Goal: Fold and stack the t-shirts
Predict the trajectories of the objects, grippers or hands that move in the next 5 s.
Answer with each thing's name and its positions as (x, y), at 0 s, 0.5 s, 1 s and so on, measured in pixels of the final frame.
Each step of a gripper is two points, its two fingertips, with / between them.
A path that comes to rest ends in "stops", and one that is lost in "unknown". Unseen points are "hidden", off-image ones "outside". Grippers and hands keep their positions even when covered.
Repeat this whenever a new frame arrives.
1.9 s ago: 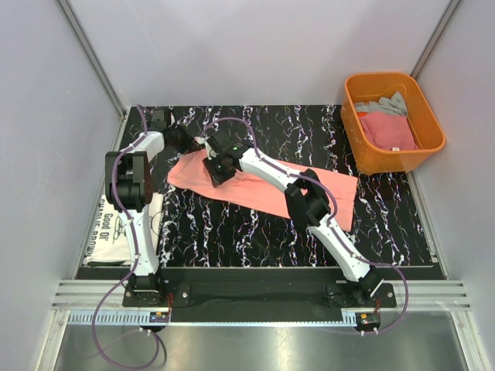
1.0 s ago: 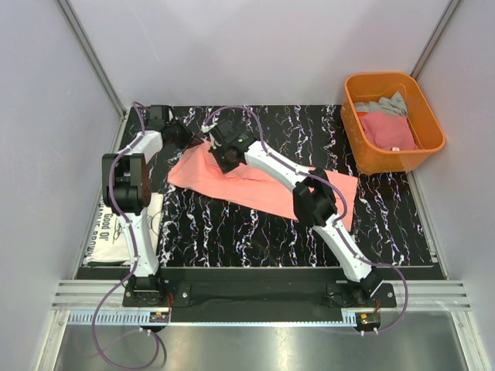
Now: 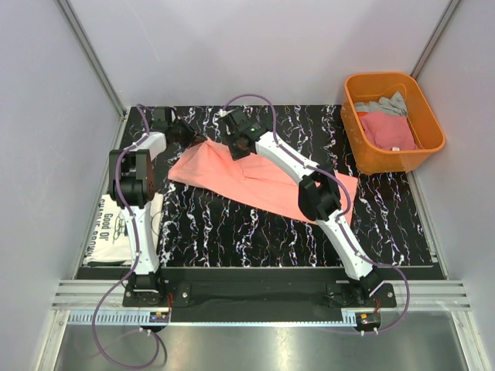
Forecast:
robot's left gripper: (205, 139)/(205, 139) (206, 138)/(206, 138) (203, 139)/(204, 139) (201, 142)/(204, 138) (201, 144)/(209, 132) (208, 144)/(212, 139) (202, 146)/(202, 146) (198, 158)/(198, 158) (187, 160)/(192, 156) (199, 159)/(203, 156) (202, 159)/(205, 155)
robot's right gripper: (236, 158)/(236, 158) (236, 160)/(236, 160) (235, 165)/(235, 165) (234, 166)/(234, 166) (234, 169)/(234, 169) (234, 170)/(234, 170) (234, 170)/(234, 170) (234, 173)/(234, 173) (229, 179)/(239, 177) (228, 165)/(229, 165) (240, 177)/(240, 177)

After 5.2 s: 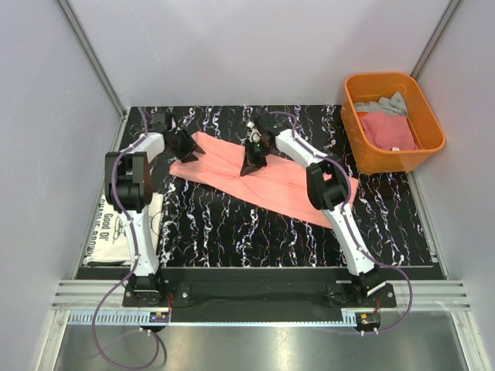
salmon pink t-shirt: (264, 181) (264, 181) (265, 181) (265, 180) (266, 180) (266, 179) (265, 179) (253, 187) (240, 193) (238, 192) (236, 191)
robot's left gripper: (198, 158)/(203, 152) (187, 161)/(189, 159) (182, 165)/(184, 162) (176, 153)/(180, 149) (194, 172)/(197, 169) (187, 162)/(192, 157) (210, 168)/(214, 164) (211, 152)/(215, 149) (219, 143)/(222, 139) (219, 141)/(225, 135) (196, 161)/(205, 157)
robot's right gripper: (242, 175)/(242, 175) (222, 162)/(225, 164) (197, 187)/(198, 188) (198, 181)/(200, 182) (233, 162)/(237, 165) (280, 186)/(295, 188) (308, 197)/(308, 197) (279, 217)/(279, 217) (228, 235)/(228, 235) (214, 226)/(214, 226) (232, 222)/(245, 222)

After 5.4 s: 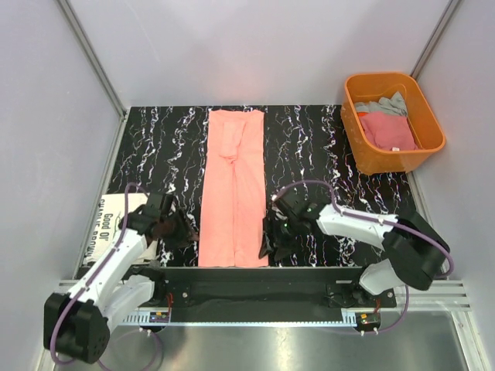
salmon pink t-shirt: (234, 190) (234, 190) (234, 190) (234, 190) (234, 178) (234, 166) (235, 161) (236, 160) stops
robot's left gripper: (188, 244)/(198, 238) (192, 258)/(201, 254) (193, 262)/(200, 258) (196, 260)/(198, 259) (204, 237)/(204, 237) (197, 182)/(197, 182) (202, 164)/(202, 164) (207, 165)/(207, 165) (206, 163)/(209, 162) (199, 155)/(207, 151) (207, 168)/(220, 163)
robot's right gripper: (260, 256)/(274, 258) (262, 261)/(271, 264) (259, 260)/(268, 263) (262, 261)/(266, 263) (263, 250)/(263, 250) (262, 182)/(262, 182) (264, 166)/(264, 166) (263, 166)/(263, 166) (260, 162)/(262, 163) (266, 153)/(277, 161) (267, 163)/(278, 169)

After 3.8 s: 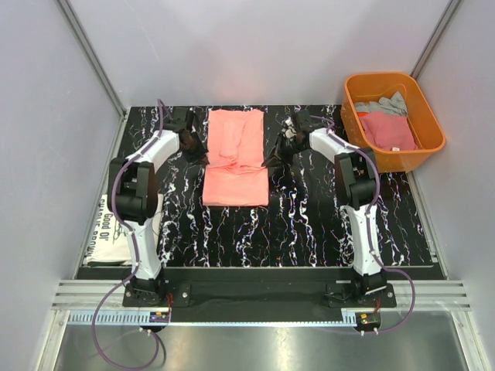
robot's left gripper: (208, 163)/(208, 163) (196, 159)/(205, 155) (211, 174)/(221, 169) (202, 165)/(216, 161) (200, 162)/(210, 159) (204, 161)/(209, 160) (205, 159)/(205, 159) (198, 156)/(206, 153) (208, 166)/(213, 164) (212, 194)/(214, 193) (208, 196)/(210, 195)
robot's right gripper: (263, 167)/(263, 167) (261, 152)/(270, 160) (267, 160)/(278, 167) (268, 166)/(277, 170) (265, 154)/(266, 154) (262, 156)/(269, 160) (264, 155)/(264, 155) (260, 150)/(264, 153) (267, 159)/(280, 163) (245, 189)/(246, 190) (258, 200)/(259, 200)

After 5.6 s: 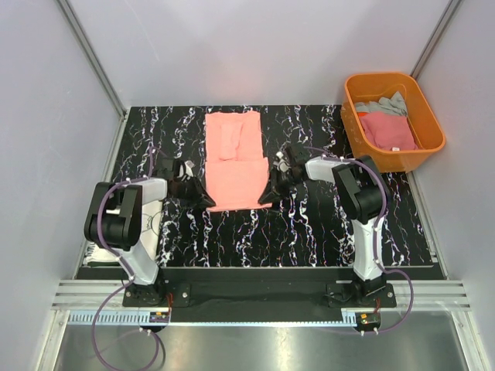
robot's left gripper: (213, 206)/(215, 204) (205, 198)/(213, 193) (207, 179)/(213, 174) (205, 180)/(213, 173) (201, 178)/(211, 170) (197, 177)/(206, 169) (235, 153)/(244, 151) (241, 157)/(249, 157) (242, 162)/(248, 162) (245, 165)/(245, 165) (242, 164)/(242, 164)
robot's right gripper: (259, 202)/(261, 203) (263, 195)/(269, 200) (274, 161)/(278, 165) (269, 163)/(276, 170) (263, 164)/(268, 169) (261, 168)/(262, 169) (259, 168)/(263, 172) (266, 169)/(271, 174) stops

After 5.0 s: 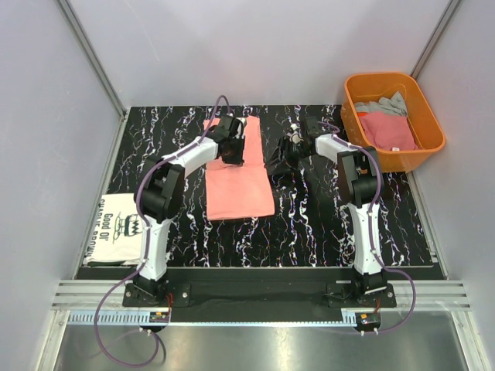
salmon pink t-shirt: (237, 169) (237, 168) (236, 168) (236, 168) (237, 168) (237, 168) (237, 168) (237, 168) (237, 168) (242, 174) (249, 202)
robot's left gripper: (242, 164)/(242, 164) (240, 164)/(240, 164) (239, 165)/(239, 165) (239, 165)/(239, 165) (236, 164)/(240, 164) (213, 155)/(228, 153) (203, 230)/(214, 214) (211, 221)/(213, 209) (211, 220)/(211, 213) (212, 221)/(212, 221) (214, 252)/(214, 252)
robot's right gripper: (265, 167)/(272, 173) (264, 163)/(271, 170) (258, 163)/(264, 168) (262, 168)/(262, 168) (262, 167)/(265, 169) (275, 170)/(291, 178) (267, 203)/(278, 214) (268, 202)/(274, 213) (271, 204)/(275, 213) (277, 217)/(277, 217) (283, 251)/(283, 251)

